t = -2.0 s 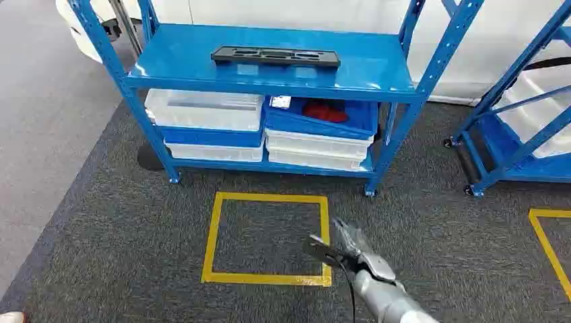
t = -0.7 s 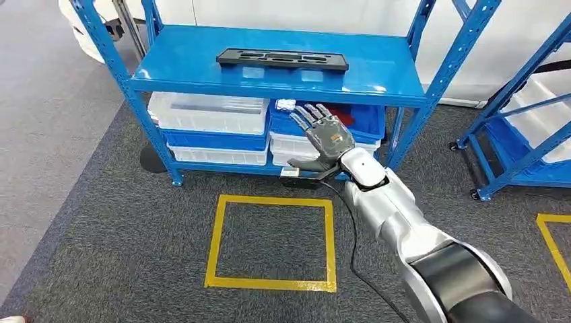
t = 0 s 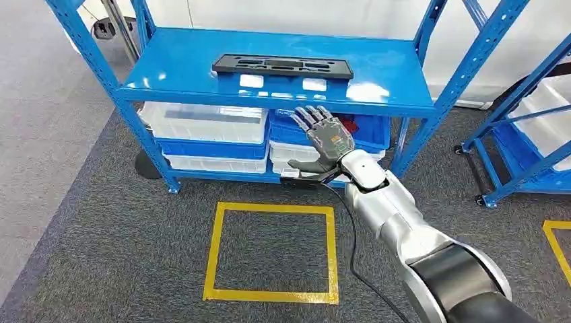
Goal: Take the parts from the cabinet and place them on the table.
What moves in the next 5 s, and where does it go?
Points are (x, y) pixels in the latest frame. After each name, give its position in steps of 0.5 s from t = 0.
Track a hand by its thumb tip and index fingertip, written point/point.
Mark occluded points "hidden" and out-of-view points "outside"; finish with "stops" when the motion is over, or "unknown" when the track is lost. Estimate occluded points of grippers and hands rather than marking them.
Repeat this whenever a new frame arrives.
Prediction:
black plastic license plate bracket: (283, 66) (284, 84) (283, 98) (290, 114) (287, 133) (296, 147) (296, 147) (300, 149) (301, 130) (309, 25) (324, 72)
right robot hand: (288, 162)/(291, 115) (285, 168)/(287, 122) (283, 169)/(285, 123) (281, 168)/(281, 121) (282, 168)/(282, 122) (291, 172)/(290, 127) (322, 169)/(320, 136) (340, 159)/(336, 145) (335, 150)/(330, 138) (308, 106)/(313, 94) (293, 166)/(303, 158)

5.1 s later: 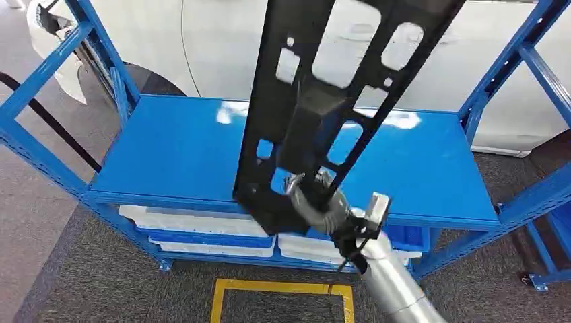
black plastic license plate bracket: (327, 89) (325, 132) (332, 128) (336, 128) (347, 125) (360, 121) (371, 117) (377, 114) (390, 108) (380, 114) (374, 116)
right robot hand: (291, 183)/(302, 176) (285, 228)/(297, 217) (287, 229)/(302, 215) (288, 230)/(303, 218) (291, 229)/(308, 216) (298, 227)/(315, 212) (303, 224)/(322, 208) (309, 222)/(327, 205) (314, 217)/(333, 199) (312, 221)/(329, 203) (312, 222)/(330, 205)

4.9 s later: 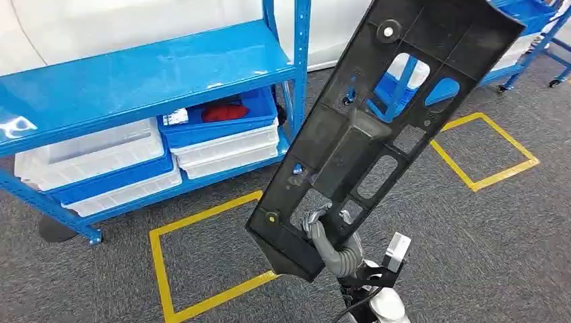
black plastic license plate bracket: (375, 116) (373, 114) (376, 108) (376, 110) (378, 110) (383, 108) (391, 107) (387, 106) (385, 104) stops
right robot hand: (312, 222)/(330, 205) (311, 222)/(329, 205) (313, 218)/(331, 200) (313, 219)/(332, 201) (315, 219)/(333, 201) (317, 218)/(336, 200) (320, 216)/(340, 199) (319, 215)/(338, 197) (318, 213)/(337, 195) stops

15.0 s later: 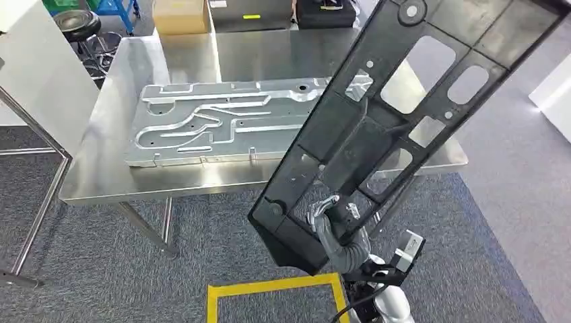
black plastic license plate bracket: (390, 102) (402, 91) (322, 61) (323, 81) (348, 112) (364, 125) (364, 118) (357, 104) (349, 88) (341, 70) (333, 51)
right robot hand: (319, 213)/(338, 196) (319, 205)/(340, 187) (349, 88)/(346, 71) (373, 82)/(365, 59) (380, 90)/(382, 54) (405, 75)/(420, 21) outside outside outside outside outside

